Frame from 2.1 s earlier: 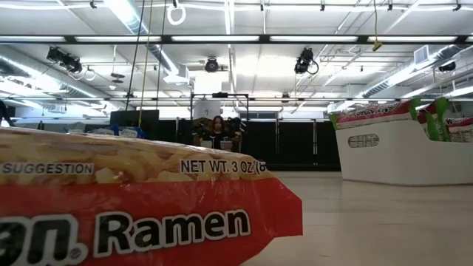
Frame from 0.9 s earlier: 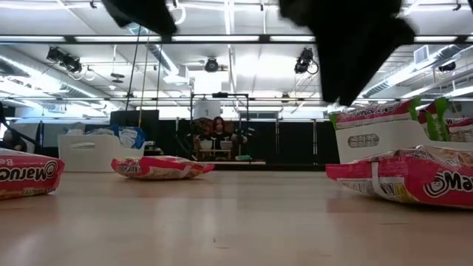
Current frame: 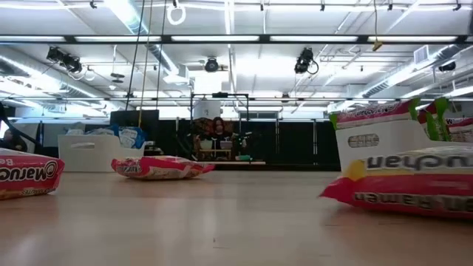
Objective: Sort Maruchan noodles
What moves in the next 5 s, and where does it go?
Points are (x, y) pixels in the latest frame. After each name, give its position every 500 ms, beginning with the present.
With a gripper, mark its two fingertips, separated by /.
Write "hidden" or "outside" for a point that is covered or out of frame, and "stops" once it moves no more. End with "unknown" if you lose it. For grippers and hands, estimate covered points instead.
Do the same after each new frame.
red Maruchan ramen packet: (432, 183) (435, 183) (435, 183) (421, 181) (410, 180) (425, 84) hidden hidden hidden hidden hidden
robot's right gripper: outside outside/(464, 76) outside/(459, 156) outside/(413, 134) (443, 204)/(406, 173) (435, 76)/(433, 77) outside outside outside outside outside

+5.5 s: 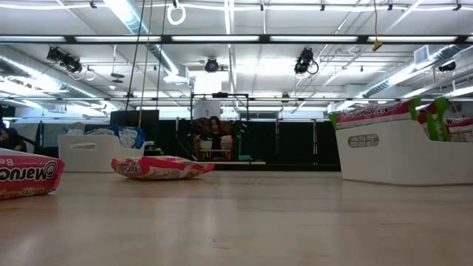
red Maruchan ramen packet: (162, 168) (162, 168) (162, 168) (162, 168) (172, 168) (224, 169) (231, 169) (231, 169) (238, 169) (241, 169) (235, 169)
robot's left gripper: outside outside (176, 55)/(199, 42) (140, 105)/(138, 109) (109, 161)/(101, 170) (135, 166)/(123, 151) (137, 103)/(115, 78) (138, 47)/(134, 19) (138, 42)/(144, 18) (119, 21)/outside (122, 19)/outside
robot's right gripper: outside outside outside outside outside outside (300, 70)/(283, 67) (276, 141)/(257, 127) (263, 160)/(243, 148) (278, 165)/(257, 155) (282, 167)/(254, 154)

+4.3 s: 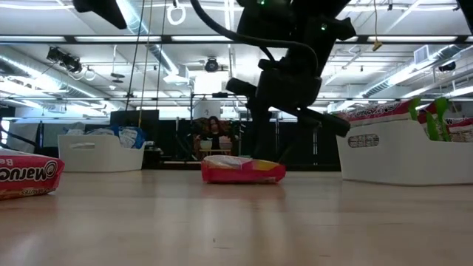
red Maruchan ramen packet: (242, 169) (239, 169) (227, 168) (224, 140) (309, 22) hidden hidden hidden hidden hidden hidden
red Maruchan ramen packet: (9, 174) (9, 174) (9, 174) (9, 174) (9, 174) (9, 174) (9, 174) (9, 174) (9, 174) (9, 174) (20, 174)
robot's left gripper: (127, 29)/outside (119, 19)/outside (130, 17)/outside (137, 11)/outside (139, 11)/outside (155, 6)/outside outside outside outside outside outside
robot's right gripper: (273, 162)/(254, 152) (278, 165)/(255, 154) (264, 176)/(241, 164) (225, 140)/(225, 139) outside outside outside outside outside outside outside

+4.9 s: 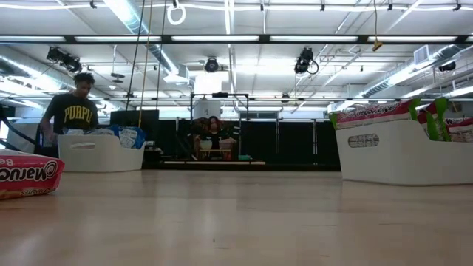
red Maruchan ramen packet: (9, 174) (65, 173) (121, 172) (171, 172) (210, 171) (250, 171) (221, 171) (221, 171) (221, 165) (222, 151) (222, 142)
robot's left gripper: outside outside outside outside (132, 174)/(151, 168) (120, 113)/(137, 110) (118, 62)/(133, 45) (141, 16)/outside outside outside outside
robot's right gripper: outside outside outside outside/(249, 6) (249, 101)/(244, 101) (316, 174)/(306, 168) (230, 51)/(221, 75) (193, 88)/(191, 99) (216, 158)/(201, 166) (223, 170)/(216, 174) (217, 53)/(217, 55)

